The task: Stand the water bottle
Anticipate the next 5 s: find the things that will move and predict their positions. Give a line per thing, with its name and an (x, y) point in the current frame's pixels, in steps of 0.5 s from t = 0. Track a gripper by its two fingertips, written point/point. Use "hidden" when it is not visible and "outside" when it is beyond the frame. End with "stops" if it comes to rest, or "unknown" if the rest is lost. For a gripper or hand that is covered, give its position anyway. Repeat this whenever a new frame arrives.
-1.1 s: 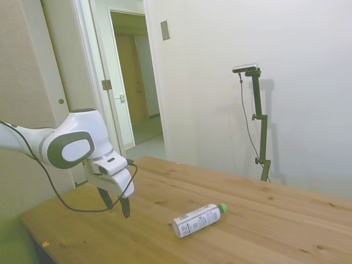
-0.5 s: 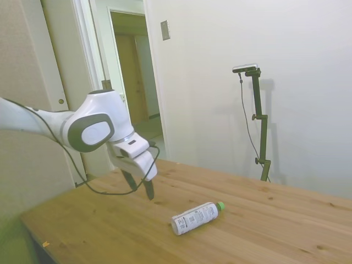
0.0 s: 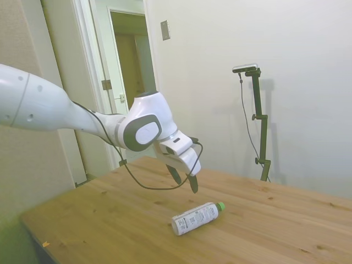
white water bottle with green cap: (197, 218) (197, 218) (197, 218) (197, 219) (196, 219) (194, 217) (189, 212) (168, 183) (170, 174) (181, 172) (192, 171)
gripper: (195, 190)/(181, 182) (219, 198)/(205, 189) (225, 211)/(211, 201) (225, 215)/(211, 205) (225, 214)/(214, 205) (222, 213)/(216, 209) (214, 203)/(210, 201) (185, 164)/(182, 162) (179, 155)/(176, 154) (192, 148)/(189, 147) (198, 153)/(195, 151)

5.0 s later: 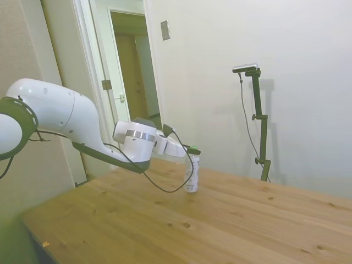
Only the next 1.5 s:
gripper: (198, 153)/(195, 151) (197, 154)/(195, 152) (194, 160)/(189, 157) (183, 156)/(176, 150)

